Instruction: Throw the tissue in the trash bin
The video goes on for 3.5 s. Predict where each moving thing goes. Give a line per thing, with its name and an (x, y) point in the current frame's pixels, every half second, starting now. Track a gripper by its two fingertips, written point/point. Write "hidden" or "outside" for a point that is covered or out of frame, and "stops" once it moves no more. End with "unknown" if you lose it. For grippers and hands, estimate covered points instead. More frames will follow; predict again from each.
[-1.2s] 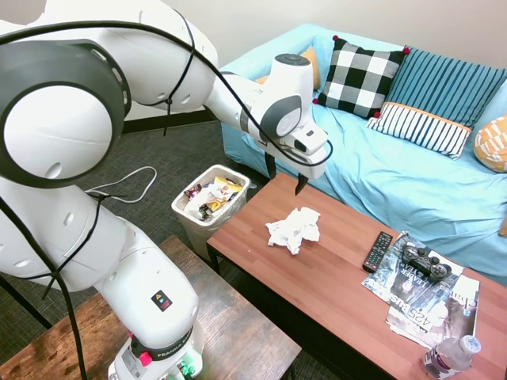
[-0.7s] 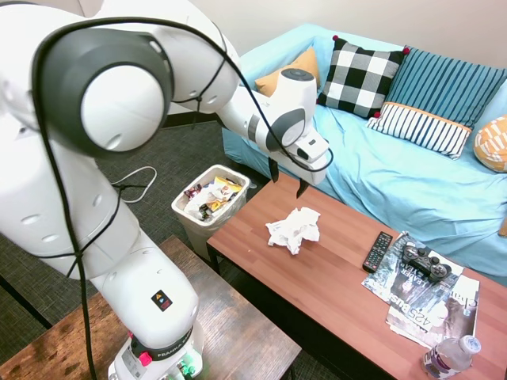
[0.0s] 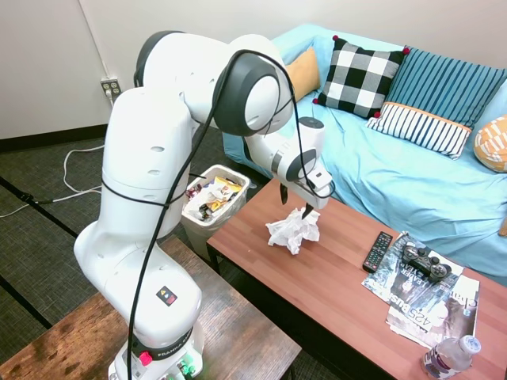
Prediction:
crumpled white tissue: (294, 230) (294, 230) (294, 230) (295, 230) (288, 222) (275, 206) (242, 198) (207, 191)
robot gripper: (284, 204)/(303, 219) (285, 215)/(302, 228) (289, 219)/(301, 228) (292, 222)/(299, 228) (287, 214)/(292, 218) (275, 196)/(278, 200) (241, 189)/(244, 192) (205, 183)/(209, 185)

